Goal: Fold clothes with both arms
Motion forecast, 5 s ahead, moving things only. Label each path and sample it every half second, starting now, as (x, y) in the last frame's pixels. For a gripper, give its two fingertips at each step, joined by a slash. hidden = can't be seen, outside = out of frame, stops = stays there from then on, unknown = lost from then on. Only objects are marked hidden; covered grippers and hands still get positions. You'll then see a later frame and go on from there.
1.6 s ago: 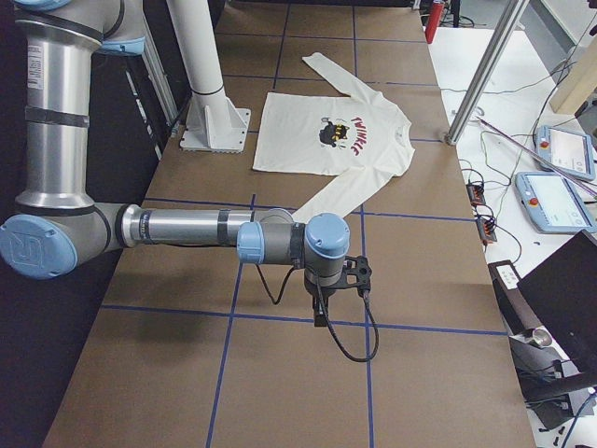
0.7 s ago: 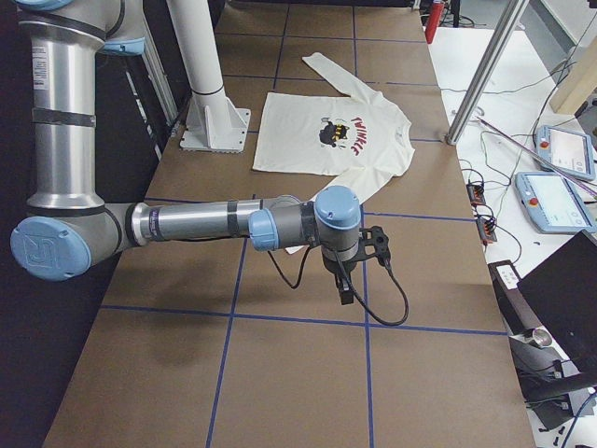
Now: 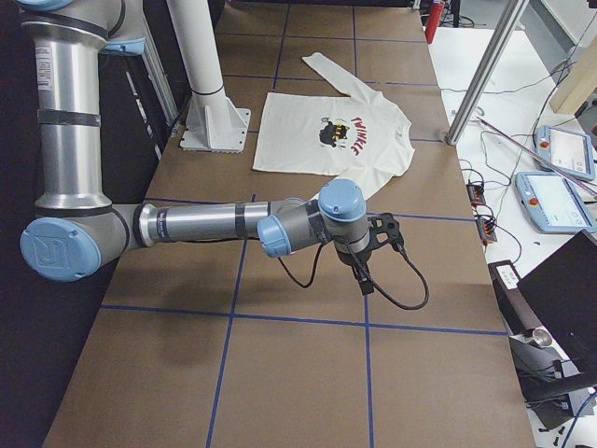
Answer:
robot's right gripper: (355, 258)/(366, 288) (343, 231)/(347, 258) (315, 236)/(314, 256) (301, 237)/(300, 254) (296, 237)/(296, 252) (293, 242)/(293, 256) (293, 246)/(292, 256) (295, 242)/(295, 242) (315, 208)/(315, 208) (356, 145)/(356, 145) (386, 84)/(386, 84)

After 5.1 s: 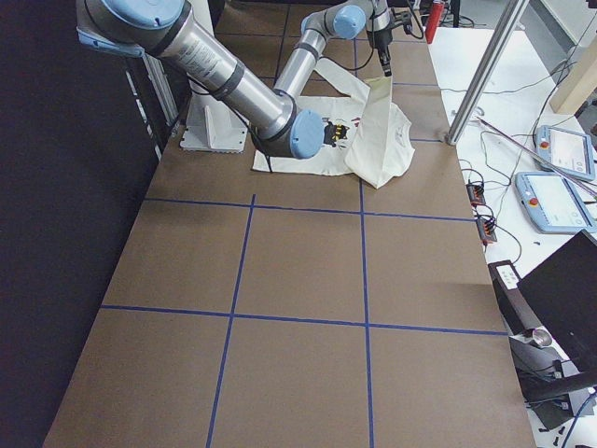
robot's left gripper: outside outside outside outside outside outside/(355, 4) (338, 29)/(330, 37) (317, 48)/(306, 56) (308, 57)/(297, 63) (308, 57)/(299, 63) (309, 58)/(306, 60)
robot's right gripper: (388, 78)/(388, 78) (375, 71)/(375, 71) (366, 63)/(367, 65) (373, 48)/(374, 60) (399, 53)/(401, 67) (419, 97)/(427, 114) (412, 146)/(423, 167) (398, 157)/(409, 179) stops

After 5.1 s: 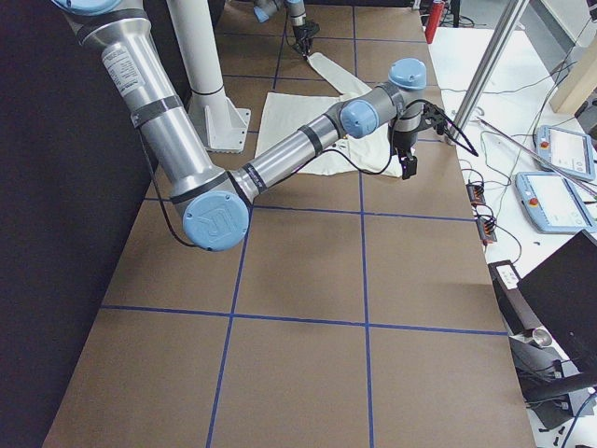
robot's left gripper: (310, 58)/(308, 59) (322, 56)/(322, 56) (355, 57)/(354, 57) (384, 53)/(384, 54) (392, 80)/(392, 81) (373, 119)/(373, 119) (365, 132)/(363, 136) (379, 118)/(371, 128) (393, 87)/(384, 97) (363, 62)/(355, 70) (317, 70)/(313, 77)
robot's right gripper: (395, 156)/(405, 178) (395, 157)/(405, 179) (395, 158)/(405, 181) (397, 160)/(407, 182) (399, 161)/(408, 184) (399, 163)/(408, 185) (399, 163)/(408, 186) (399, 160)/(408, 182) (392, 141)/(398, 163) (354, 123)/(353, 145) (303, 122)/(297, 142)

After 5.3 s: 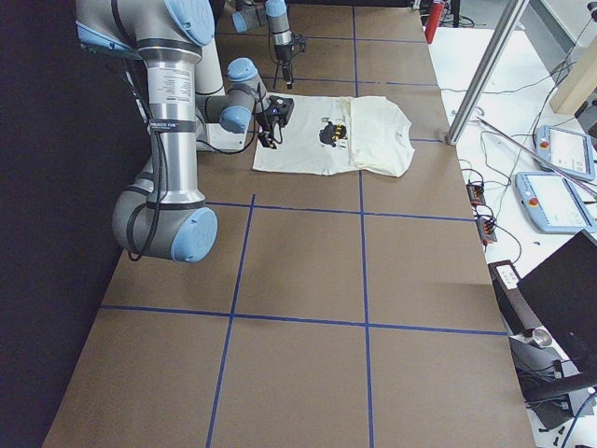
robot's left gripper: (292, 84)/(290, 90) (274, 90)/(274, 95) (272, 90)/(272, 96) (272, 92)/(271, 97) (272, 94)/(271, 97) stops
robot's right gripper: (283, 128)/(275, 148) (273, 134)/(265, 154) (272, 134)/(265, 154) (273, 134)/(265, 154) (273, 133)/(265, 154) (272, 134)/(264, 154) (264, 147)/(256, 162) (263, 155)/(256, 168) (263, 160)/(257, 171) (261, 167)/(260, 168) (262, 166)/(262, 166)

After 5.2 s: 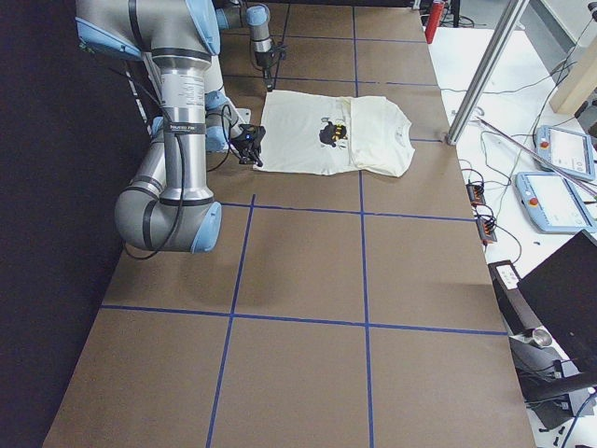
cream long-sleeve shirt: (334, 134) (334, 134) (334, 134) (334, 134) (330, 131) (320, 125) (310, 118) (322, 123) (334, 128) (338, 130) (339, 131)
robot's left gripper: (271, 92)/(271, 92) (271, 92)/(271, 92) (271, 92)/(271, 92) (271, 92)/(271, 92) (271, 92)/(271, 92) (263, 74)/(263, 74) (260, 42)/(260, 42) (296, 39)/(295, 40) (330, 52)/(330, 52) (346, 78)/(346, 78) (349, 83)/(349, 83)
robot's right gripper: (261, 166)/(261, 166) (261, 163)/(255, 173) (257, 166)/(253, 175) (256, 166)/(254, 170) (256, 168)/(256, 168) (257, 148)/(257, 148) (250, 121)/(250, 122) (288, 111)/(288, 111) (347, 123)/(347, 123) (371, 139)/(371, 139) (373, 151)/(373, 151)

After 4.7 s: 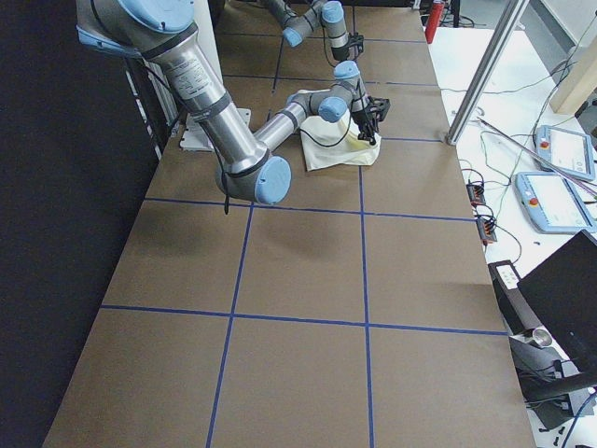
cream long-sleeve shirt: (339, 131) (339, 131) (339, 131) (339, 131) (339, 131) (340, 127) (341, 121) (344, 115) (353, 112) (363, 108) (371, 105)
robot's left gripper: (348, 81)/(348, 82) (350, 82)/(349, 83) (341, 68)/(338, 78) (315, 82)/(313, 90) (304, 90)/(302, 97) (302, 94)/(301, 97) (308, 90)/(308, 90) (359, 73)/(359, 73) (403, 79)/(403, 79) (414, 66)/(413, 74) (413, 51)/(408, 63)
robot's right gripper: (373, 144)/(373, 144) (372, 151)/(371, 153) (378, 139)/(375, 153) (378, 135)/(374, 153) (377, 135)/(374, 153) (377, 136)/(374, 154) (377, 136)/(374, 154) (377, 135)/(374, 153) (377, 132)/(374, 150) (376, 123)/(371, 141) (371, 112)/(365, 125)

